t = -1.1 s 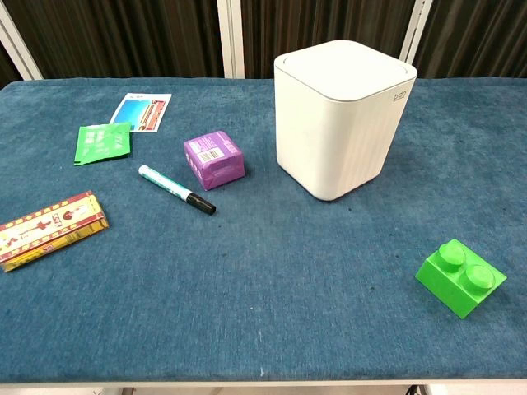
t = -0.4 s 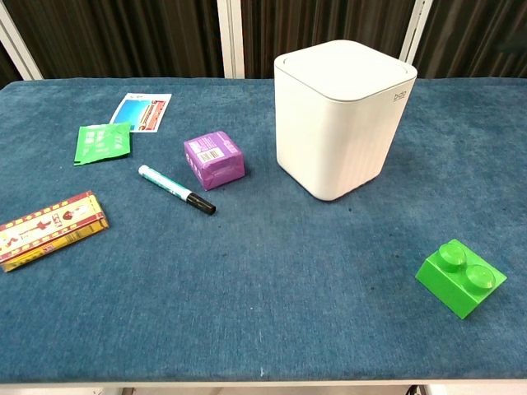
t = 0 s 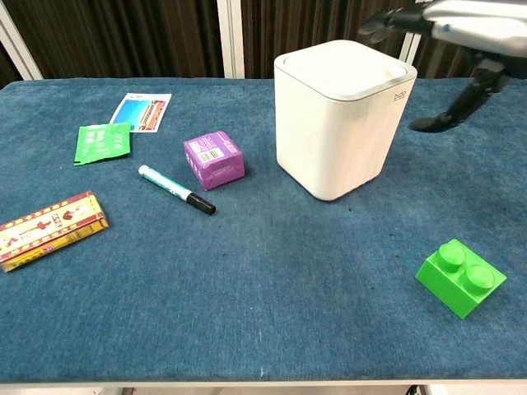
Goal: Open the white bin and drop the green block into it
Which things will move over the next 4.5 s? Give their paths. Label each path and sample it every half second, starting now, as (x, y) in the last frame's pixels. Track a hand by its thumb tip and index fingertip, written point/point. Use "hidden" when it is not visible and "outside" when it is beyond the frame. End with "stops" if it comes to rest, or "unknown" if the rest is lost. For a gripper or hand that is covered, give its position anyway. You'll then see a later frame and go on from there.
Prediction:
white bin lid: (344, 70) (344, 71) (321, 34) (317, 29) stops
green block: (460, 278) (460, 278) (460, 278) (460, 278) (460, 278) (441, 197) (389, 40) (330, 66) (339, 94) hidden
five-fingered robot hand: (410, 126)/(359, 30) (388, 147)/(339, 55) (412, 112)/(377, 7) (495, 250)/(421, 146) (489, 309)/(407, 220) (455, 227)/(416, 169) (396, 73)/(370, 4) (372, 74)/(347, 4) (423, 77)/(399, 0) outside

